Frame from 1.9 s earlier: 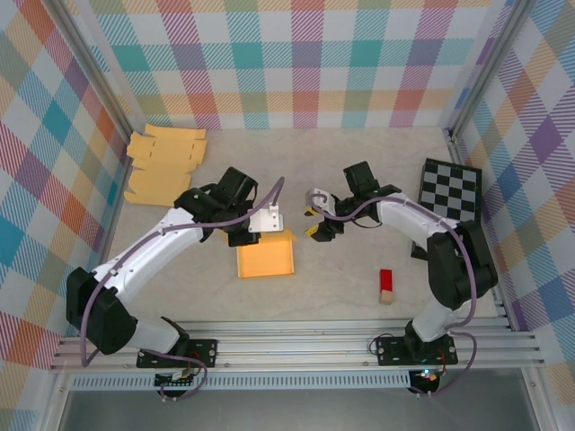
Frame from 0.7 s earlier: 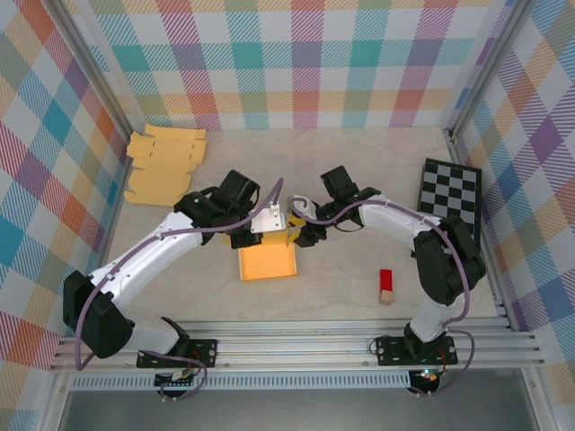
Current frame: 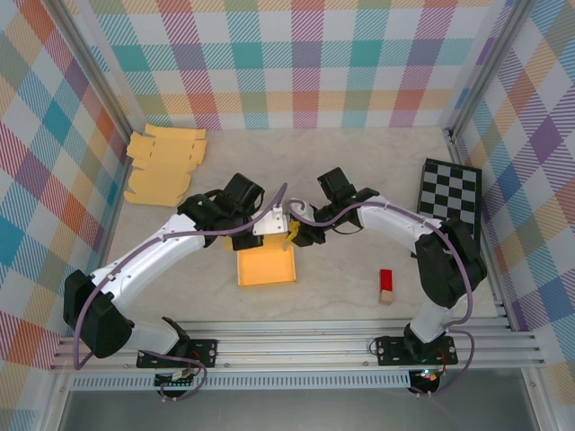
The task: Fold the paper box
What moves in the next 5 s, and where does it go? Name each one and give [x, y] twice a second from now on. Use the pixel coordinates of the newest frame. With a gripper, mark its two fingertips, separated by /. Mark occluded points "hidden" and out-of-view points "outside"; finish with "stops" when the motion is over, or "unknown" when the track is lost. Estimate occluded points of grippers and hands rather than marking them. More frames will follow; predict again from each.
yellow paper box: [265, 258] [268, 258] [266, 258] [266, 255] [273, 248] [275, 248] [276, 249] [278, 250] [276, 250] [271, 251] [271, 253]
robot's left gripper: [262, 232]/[262, 233] [266, 234]/[266, 235] [266, 234]/[266, 235] [241, 199]/[257, 212] [213, 221]/[234, 208] [239, 232]/[257, 221] [253, 230]/[263, 224] [254, 242]/[263, 237] [247, 249]/[260, 244] [238, 260]/[252, 255] [237, 262]/[251, 258]
robot's right gripper: [286, 241]/[285, 235] [287, 244]/[286, 235] [286, 240]/[286, 240] [286, 235]/[286, 234] [292, 232]/[292, 232] [294, 232]/[294, 232] [297, 233]/[297, 233] [303, 248]/[303, 238] [305, 240]/[307, 225] [301, 234]/[312, 228] [286, 224]/[298, 219]

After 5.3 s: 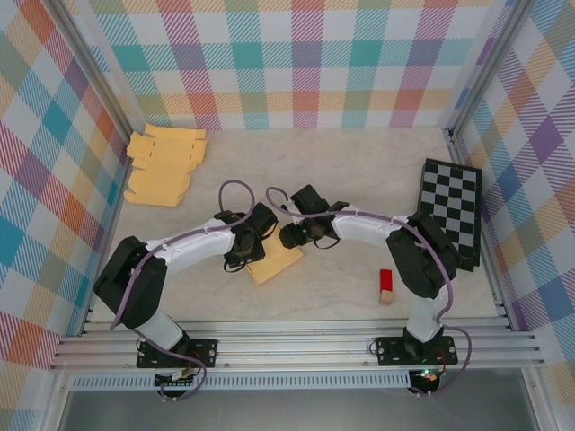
yellow paper box: [271, 253] [274, 250] [277, 248] [280, 247] [281, 247] [281, 246] [282, 245] [283, 243] stops
robot's left gripper: [238, 260]/[252, 256] [238, 251]/[259, 246] [242, 276]/[263, 267] [250, 264]/[275, 243] [256, 261]/[277, 238] [254, 263]/[276, 241] [255, 262]/[276, 239] [256, 259]/[278, 238] stops
robot's right gripper: [284, 241]/[296, 235] [290, 238]/[302, 235] [299, 240]/[311, 239] [300, 241]/[313, 240] [301, 242]/[314, 241] [301, 242]/[314, 241] [300, 242]/[313, 241] [300, 243]/[314, 242] [305, 238]/[321, 237] [307, 244]/[319, 244] [303, 252]/[315, 253]

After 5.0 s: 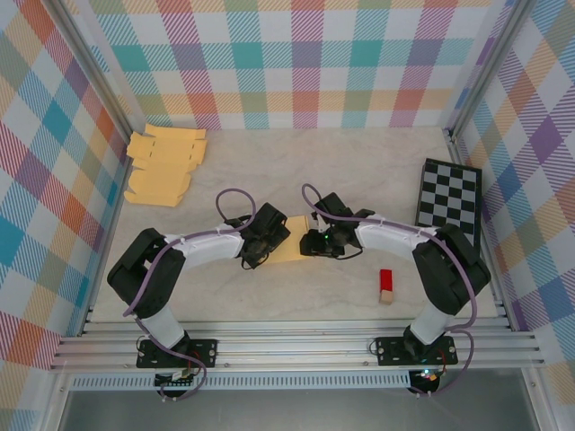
robot's left gripper: [258, 256]/[279, 235] [258, 255]/[279, 235] [258, 255]/[279, 235] [258, 254]/[279, 233] [257, 253]/[278, 232] [257, 253]/[278, 232] [257, 252]/[278, 232] [259, 251]/[279, 230] [244, 245]/[269, 226] [243, 219]/[269, 209] [252, 232]/[277, 221]
robot's right gripper: [303, 252]/[315, 252] [303, 252]/[312, 253] [304, 253]/[312, 253] [306, 251]/[311, 252] [307, 254]/[314, 255] [318, 257]/[323, 258] [309, 252]/[310, 252] [301, 242]/[303, 243] [321, 232]/[324, 233] [306, 244]/[309, 246] [289, 260]/[291, 262]

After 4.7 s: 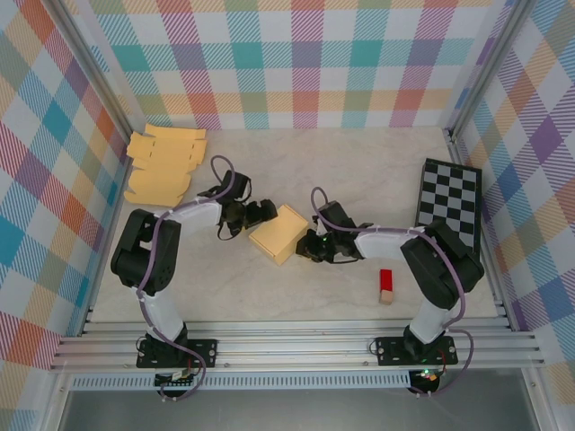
yellow paper box: [280, 234] [281, 235] [285, 236] [293, 240] [295, 242] [296, 245] [299, 243] [303, 241] [306, 238] [316, 224] [349, 189]
robot's left gripper: [249, 226]/[273, 216] [255, 237]/[279, 225] [257, 245]/[280, 228] [263, 248]/[287, 230] [263, 222]/[291, 211] [280, 223]/[307, 214] [291, 227]/[318, 218] [286, 196]/[312, 186] [214, 214]/[242, 197] [198, 229]/[226, 210] [195, 232]/[223, 212]
robot's right gripper: [296, 252]/[299, 254] [287, 264]/[289, 266] [286, 261]/[288, 263] [297, 264]/[299, 266] [333, 246]/[336, 248] [329, 237]/[330, 238] [323, 232]/[325, 233] [328, 227]/[340, 227] [308, 236]/[317, 222] [308, 233]/[319, 221] [357, 186]/[373, 181]

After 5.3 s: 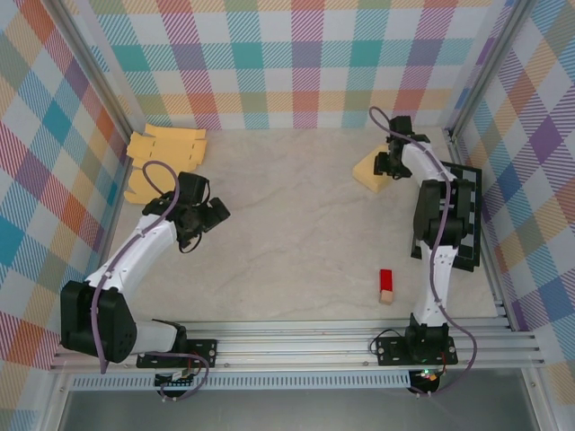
flat yellow cardboard box blank: [164, 164] [164, 164] [164, 164] [196, 189] [288, 235] [288, 236] [287, 236] [290, 240] [294, 234] [300, 232] [302, 235]
robot's left gripper: [193, 234]/[220, 215] [176, 200]/[202, 181] [169, 196]/[190, 179] [210, 225]/[232, 207] [278, 273]/[307, 259] [230, 209]/[258, 195] [239, 209]/[266, 207] [265, 208]/[265, 208] [259, 200]/[260, 200] [257, 201]/[258, 202] [264, 203]/[265, 203]
robot's right gripper: [379, 171]/[396, 172] [362, 166]/[379, 169] [340, 193]/[357, 192] [352, 196]/[370, 192] [358, 209]/[379, 207] [347, 232]/[366, 238] [333, 228]/[349, 235] [329, 219]/[337, 220] [327, 176]/[336, 167] [318, 190]/[320, 177] [317, 201]/[317, 188]

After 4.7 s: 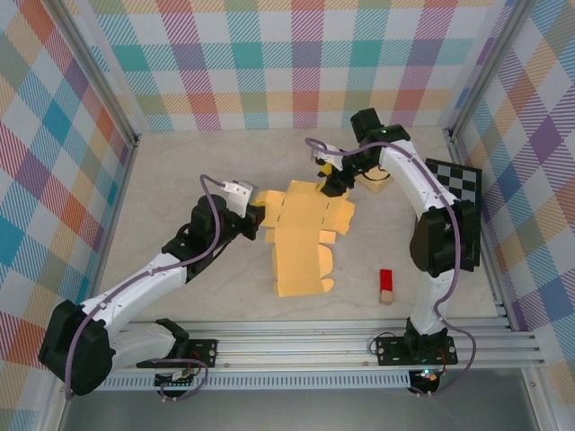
flat yellow cardboard box blank: [303, 233] [301, 237] [300, 240] [306, 239] [310, 240] [308, 240] [307, 239] [310, 239] [311, 240] stops
robot's left gripper: [264, 204]/[264, 204] [262, 202]/[263, 203] [261, 203]/[262, 203] [240, 194]/[257, 199] [261, 182]/[274, 196] [283, 194]/[293, 209] [289, 203]/[290, 203] [255, 181]/[275, 195] [259, 239]/[278, 239] [263, 231]/[283, 232] [279, 228]/[293, 226]
robot's right gripper: [318, 191]/[319, 177] [319, 205]/[318, 195] [320, 199]/[320, 195] [330, 199]/[330, 199] [325, 202]/[325, 202] stops

